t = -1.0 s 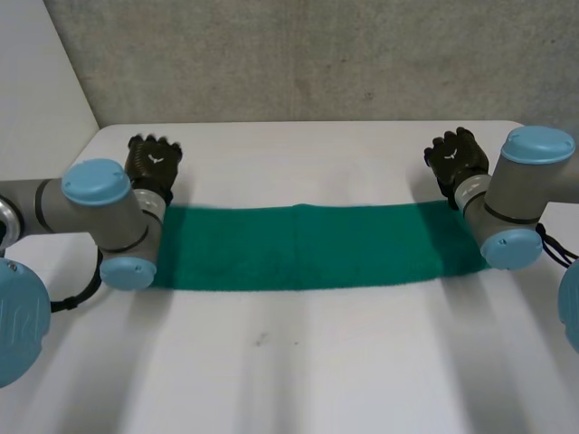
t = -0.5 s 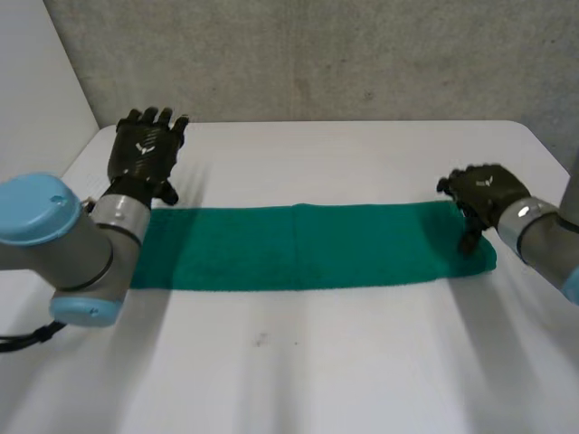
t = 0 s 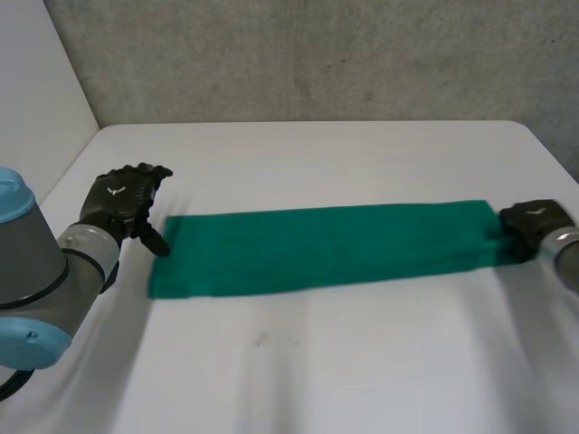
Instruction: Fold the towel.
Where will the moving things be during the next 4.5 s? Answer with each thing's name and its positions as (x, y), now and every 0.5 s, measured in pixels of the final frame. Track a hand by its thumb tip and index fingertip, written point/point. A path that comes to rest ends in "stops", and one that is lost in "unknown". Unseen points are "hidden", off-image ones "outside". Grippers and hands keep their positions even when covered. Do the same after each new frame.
green towel: (336, 250) (384, 253) (330, 261) (333, 261) (337, 260) (341, 259) (358, 265) (370, 275) (351, 279) (337, 282)
left robot hand: (166, 252)/(170, 173) (160, 250)/(166, 163) (223, 244)/(238, 156) (227, 254)/(241, 168) (225, 270)/(239, 185) (223, 285)/(238, 200) (223, 287)/(238, 201) (237, 293)/(249, 208) (274, 307)/(278, 227) (304, 319)/(301, 242)
right robot hand: (513, 254)/(503, 223) (439, 179)/(412, 145) (337, 266)/(292, 202) (389, 258)/(354, 204) (422, 276)/(396, 225) (445, 297)/(426, 248) (450, 271)/(437, 242) (436, 260)/(420, 222) (400, 282)/(379, 230) (372, 300)/(346, 237)

